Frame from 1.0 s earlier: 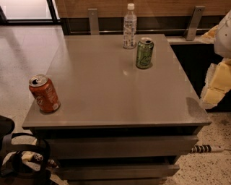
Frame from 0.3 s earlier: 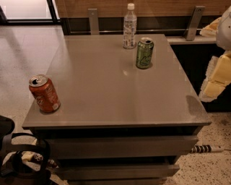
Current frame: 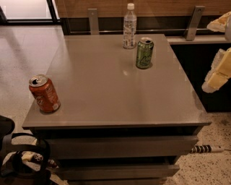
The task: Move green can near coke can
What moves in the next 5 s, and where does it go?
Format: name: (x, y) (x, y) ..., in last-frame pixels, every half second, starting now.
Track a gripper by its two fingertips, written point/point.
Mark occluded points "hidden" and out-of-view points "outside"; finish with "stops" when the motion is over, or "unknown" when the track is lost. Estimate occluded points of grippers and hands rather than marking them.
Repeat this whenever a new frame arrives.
robot gripper with yellow fingers: (206, 90)/(208, 27) (184, 76)/(198, 27) (171, 65)/(189, 25) (167, 64)/(185, 25) (157, 62)/(176, 28) (147, 60)/(167, 31) (143, 60)/(163, 34) (140, 58)/(158, 37) (137, 55)/(149, 41) (137, 53)/(146, 43) (136, 53)/(143, 44)

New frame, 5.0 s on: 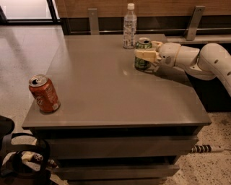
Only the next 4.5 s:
green soda can: (143, 54) (142, 52) (140, 46) (133, 56) (120, 73) (111, 80) (100, 85) (91, 89) (85, 91) (84, 91)
robot gripper with yellow fingers: (136, 53)/(143, 44) (135, 51)/(141, 42) (132, 45)/(139, 37) (124, 56)/(132, 45) (110, 74)/(118, 61) (101, 82)/(108, 67) (89, 88)/(97, 72) (79, 93)/(87, 76) (74, 95)/(81, 78) (73, 94)/(80, 78)

